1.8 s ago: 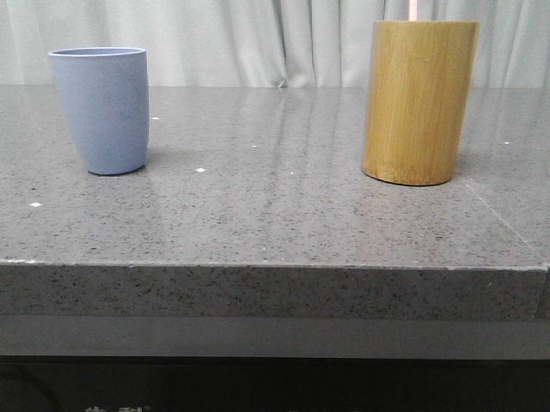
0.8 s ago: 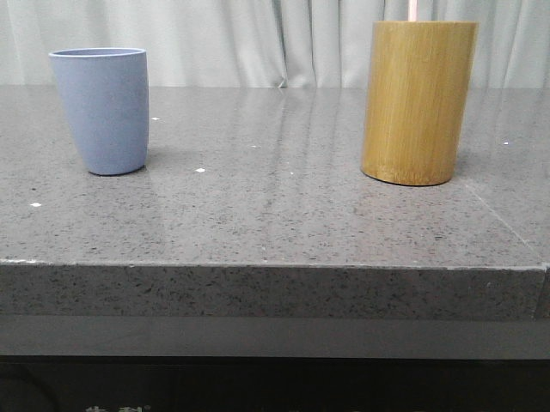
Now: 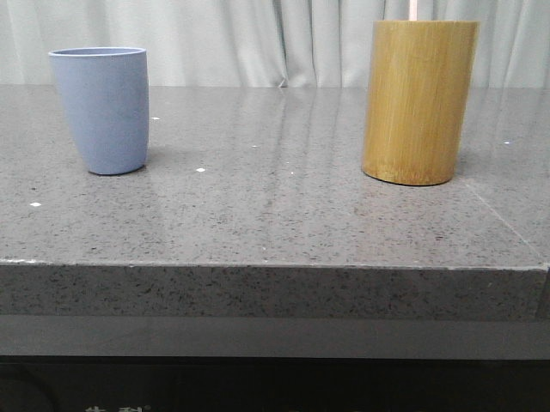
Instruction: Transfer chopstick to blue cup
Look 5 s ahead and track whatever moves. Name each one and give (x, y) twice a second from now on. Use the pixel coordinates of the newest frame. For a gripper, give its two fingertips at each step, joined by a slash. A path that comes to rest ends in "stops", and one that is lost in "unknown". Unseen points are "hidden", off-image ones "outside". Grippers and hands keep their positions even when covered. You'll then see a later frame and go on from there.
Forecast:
blue cup: (104, 110) (104, 110) (104, 110) (104, 110) (104, 110) (104, 110) (104, 110) (101, 110) (135, 74) (257, 52) (263, 96)
black gripper: outside outside outside outside outside outside (91, 57)/(172, 65) (116, 84)/(156, 89) (166, 58)/(181, 59) (292, 32)/(306, 29) (296, 79)/(311, 80)

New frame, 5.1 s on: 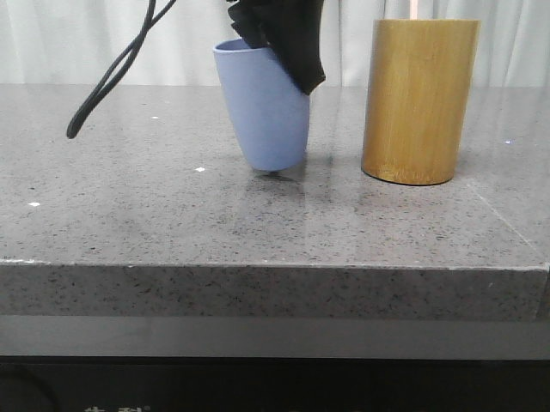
blue cup: (265, 105) (272, 111) (277, 115) stops
pink chopstick: (412, 45) (412, 45) (412, 45) (412, 45) (412, 45) (412, 45) (412, 45) (412, 45) (411, 44) (415, 15) hidden

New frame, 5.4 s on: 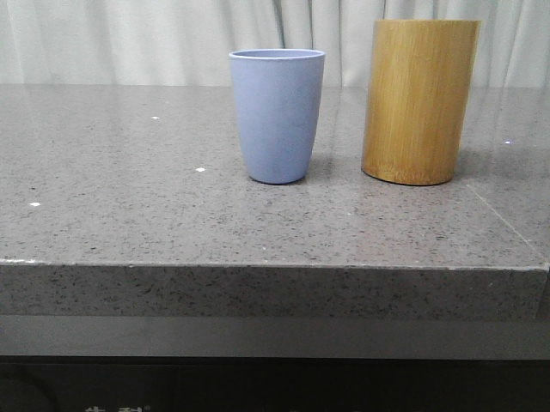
pink chopstick: hidden (269, 13) (268, 36) (272, 48) stops

